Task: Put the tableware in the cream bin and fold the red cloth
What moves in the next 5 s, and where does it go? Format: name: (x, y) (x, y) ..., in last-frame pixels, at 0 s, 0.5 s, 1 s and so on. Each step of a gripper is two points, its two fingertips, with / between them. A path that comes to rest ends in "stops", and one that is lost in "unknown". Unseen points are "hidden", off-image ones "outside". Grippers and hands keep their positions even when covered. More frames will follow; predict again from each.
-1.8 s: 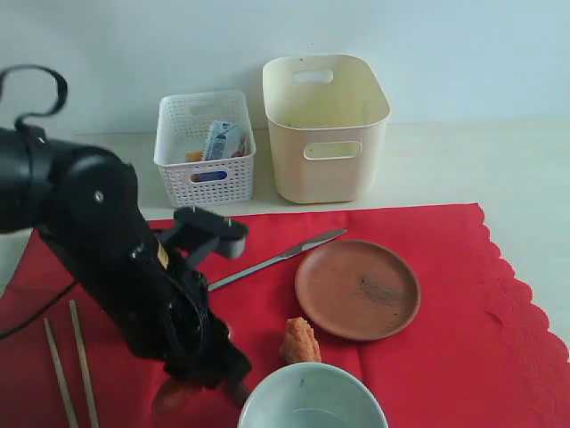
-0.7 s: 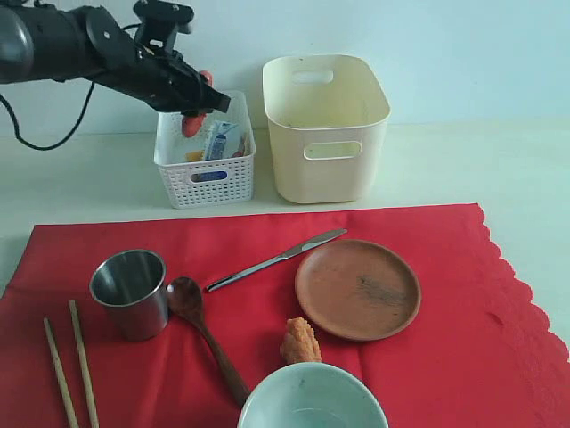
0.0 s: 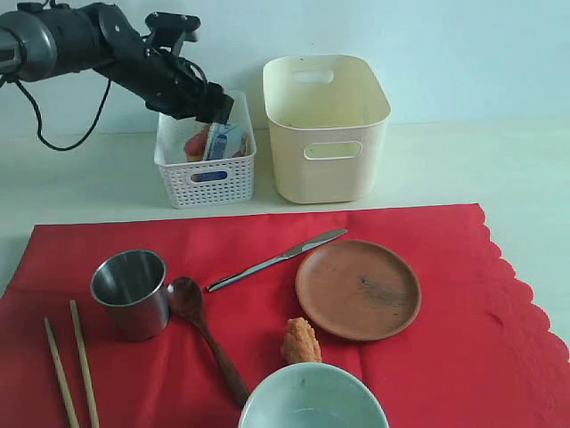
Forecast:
red sausage: (198, 144) (185, 148) hidden hidden hidden hidden hidden hidden hidden (185, 148) (185, 148)
orange fried chicken piece: (301, 343) (301, 343) (301, 343) (301, 343) (301, 343) (301, 343) (286, 336) (245, 270) (197, 171) (191, 147) (185, 158)
robot's left gripper: (192, 109)/(228, 117) (169, 128)/(204, 137) (186, 199)/(224, 212) (269, 276)/(314, 303) (273, 307)/(327, 333) (275, 328)/(328, 352) (280, 345)/(314, 362) (256, 255)/(288, 278) (151, 86)/(182, 94) (182, 129)/(210, 138) (146, 102)/(187, 113)

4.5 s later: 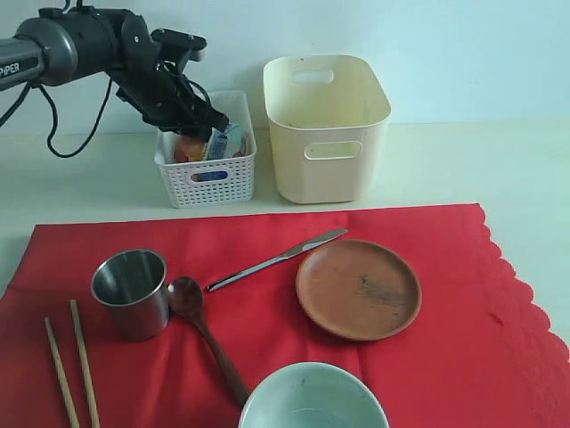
orange fried chicken piece: (191, 147) (185, 158) (185, 158) (185, 158) (185, 158) (185, 158) hidden hidden (185, 158) stops
steel cup: (130, 294) (130, 294) (130, 294) (130, 294) (130, 294) (130, 294) (147, 249) (169, 193) (203, 92) (254, 53) (295, 106)
robot's left gripper: (182, 129)/(210, 138) (146, 102)/(187, 113) (101, 81)/(134, 87) (6, 100)/(47, 108) outside/(35, 263) (54, 254)/(109, 264) (83, 264)/(133, 274) (123, 235)/(127, 236) (184, 74)/(188, 74) (239, 43)/(242, 43) (272, 88)/(280, 88)

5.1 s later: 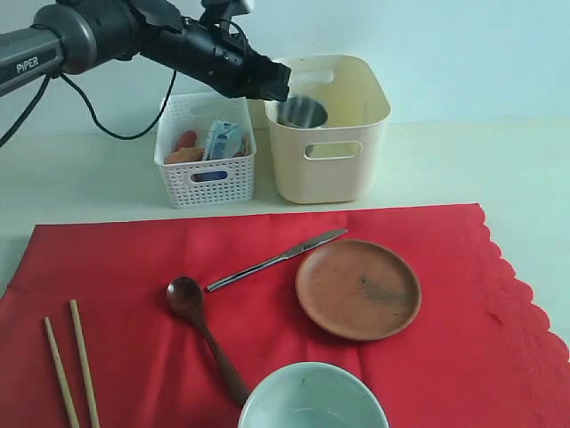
steel cup: (303, 121) (319, 129) (332, 136) (335, 138) stops
wooden chopstick: (61, 378) (61, 378) (61, 378) (61, 378) (61, 378) (61, 378) (61, 378) (61, 378) (61, 378) (91, 370) (120, 327)
wooden chopstick: (85, 366) (85, 366) (85, 366) (85, 366) (85, 366) (85, 366) (85, 366) (85, 366) (85, 366) (104, 361) (123, 320)
robot's left gripper: (273, 92)/(288, 93) (257, 70)/(277, 75) (208, 87)/(209, 87) (154, 138)/(155, 138) (76, 214)/(77, 215) (34, 309)/(1, 360) (86, 326)/(22, 390) (107, 362)/(40, 413) (113, 372)/(48, 419) (94, 388)/(78, 401) (93, 303)/(82, 320)

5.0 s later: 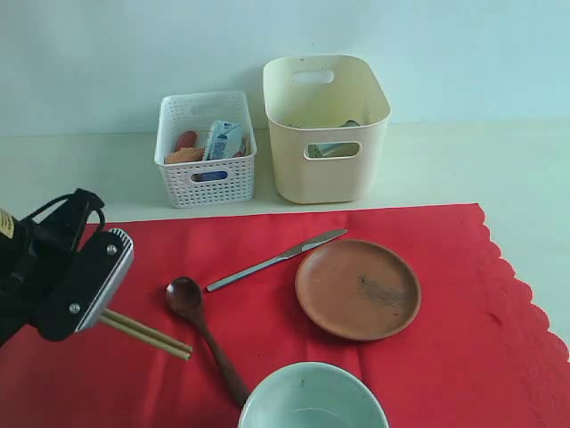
wooden chopstick: (120, 327) (214, 103) (232, 41) (293, 47) (323, 57) (341, 97) (348, 121) stops
wooden chopstick: (123, 320) (214, 96) (230, 38) (290, 46) (321, 57) (337, 98) (344, 122) stops
robot's left gripper: (93, 303)/(82, 320) (184, 92)/(182, 109) (252, 10)/(261, 23) (320, 18)/(331, 25) (321, 33)/(331, 41) (313, 14)/(340, 31) outside (224, 84)/(225, 84) (102, 118)/(102, 118) outside outside

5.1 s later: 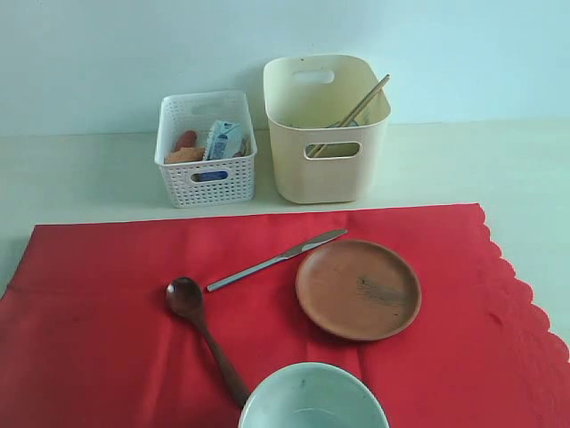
dark wooden spoon: (207, 339) (207, 339) (207, 339) (207, 339) (207, 339) (207, 339) (207, 339) (208, 338) (210, 335) (198, 273) (241, 129)
robot's right gripper: outside outside outside (539, 185)/(540, 185) (407, 159)/(408, 159) (334, 231)/(334, 230) (268, 292)/(274, 283) (199, 335)/(227, 302) (199, 344)/(227, 315) (200, 322)/(208, 315) (240, 122)/(249, 117)

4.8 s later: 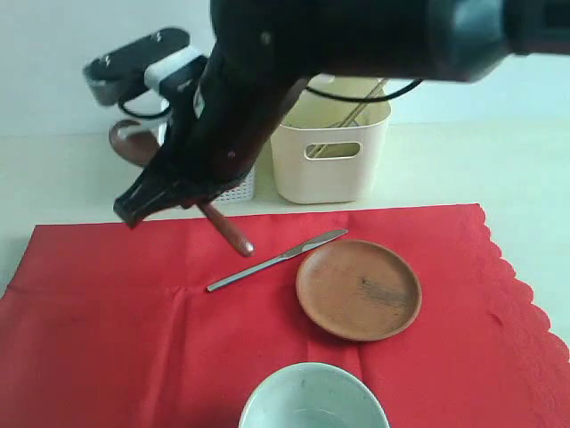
wooden chopstick: (346, 122) (346, 122) (346, 122) (341, 126) (338, 130) stops
wooden chopstick: (343, 122) (343, 122) (343, 122) (337, 126) (329, 129) (324, 130) stops
dark wooden spoon: (178, 185) (335, 46) (330, 43) (316, 99) hidden hidden hidden hidden hidden hidden hidden
robot's right gripper: (179, 203)/(188, 196) (326, 54)/(335, 51) (320, 41)/(328, 39) (308, 96)/(319, 93) (305, 85)/(339, 78) (336, 43)/(376, 33) (369, 70)/(411, 56) (389, 155)/(431, 140) (355, 271)/(392, 247) (312, 362)/(344, 329) (320, 406)/(352, 374)

